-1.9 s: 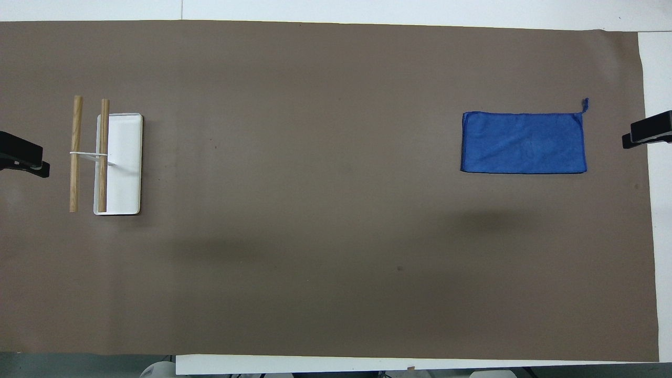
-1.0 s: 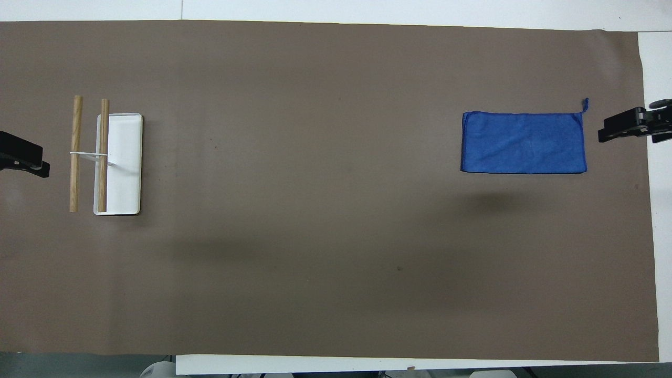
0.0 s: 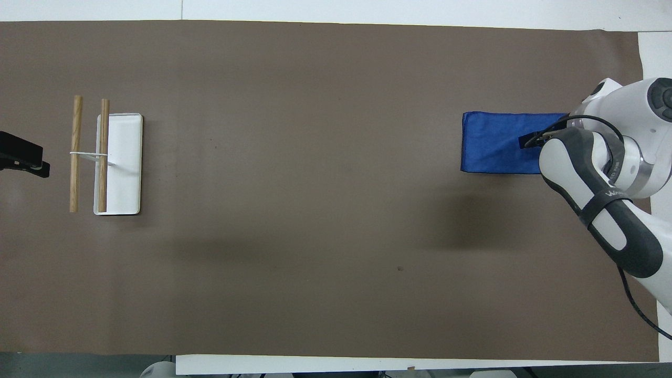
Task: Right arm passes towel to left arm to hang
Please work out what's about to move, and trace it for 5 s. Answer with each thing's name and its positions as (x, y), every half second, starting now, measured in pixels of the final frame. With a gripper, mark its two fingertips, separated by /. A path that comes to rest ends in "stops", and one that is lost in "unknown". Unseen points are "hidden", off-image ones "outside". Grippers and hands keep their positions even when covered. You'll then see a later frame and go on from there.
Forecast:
blue towel: (524, 143) (524, 143) (525, 143) (518, 145) (477, 153) (342, 146) (234, 144) (205, 148) (191, 153) (187, 159) (184, 162)
robot's left gripper: (42, 169)/outside (42, 169)/outside (42, 169)/outside (42, 169)/outside (79, 157)/(32, 188) (130, 156)/(112, 204) (169, 138)/(175, 186) (175, 128)/(187, 172) (164, 117)/(179, 162) (171, 118)/(185, 162) (185, 132)/(189, 149)
robot's right gripper: (557, 139)/(521, 145) (552, 144)/(517, 150) (539, 145)/(525, 147) (532, 145)/(530, 146) (480, 147)/(477, 146) (354, 131)/(352, 129) (240, 123)/(240, 119) (212, 134)/(212, 130) (209, 136)/(209, 132) (202, 143)/(201, 139) (200, 144)/(200, 140)

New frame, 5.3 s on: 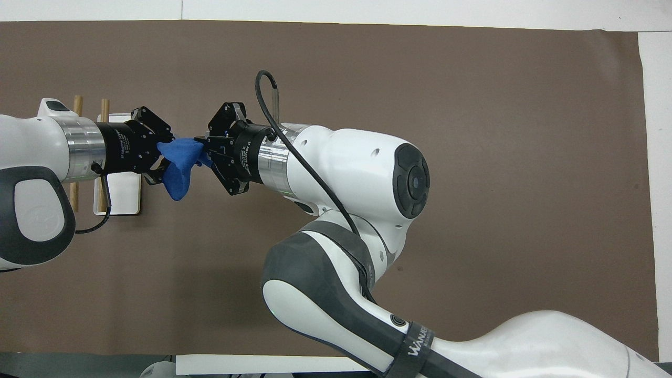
blue towel: (184, 163) (190, 164) (211, 170) (195, 164) (130, 151) (110, 142) (99, 132) (88, 126) (82, 117) (82, 119) (93, 129)
robot's left gripper: (188, 142)/(188, 143) (188, 142)/(188, 143) (187, 140)/(187, 141) (168, 132)/(168, 133) (100, 121)/(100, 122) (75, 106)/(74, 107) (56, 86)/(55, 87) (31, 86)/(31, 86) (23, 66)/(23, 67) (20, 80)/(19, 82) (19, 115)/(18, 117)
robot's right gripper: (200, 144)/(200, 140) (201, 145)/(200, 138) (226, 156)/(218, 112) (317, 151)/(286, 120) (462, 129)/(424, 124) (588, 149)/(539, 150) (646, 144)/(589, 141) (642, 146)/(586, 143) stops

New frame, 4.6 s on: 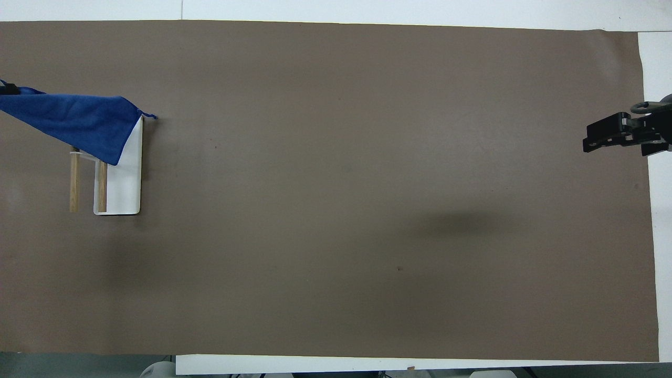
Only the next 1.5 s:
blue towel: (82, 120) (96, 132) (103, 136) (103, 136)
robot's left gripper: (14, 88)/(13, 89) (22, 119)/(16, 125) (10, 118)/outside outside
robot's right gripper: (643, 150)/(588, 146) (645, 149)/(589, 146) (652, 150)/(596, 145) (664, 140)/(606, 137)

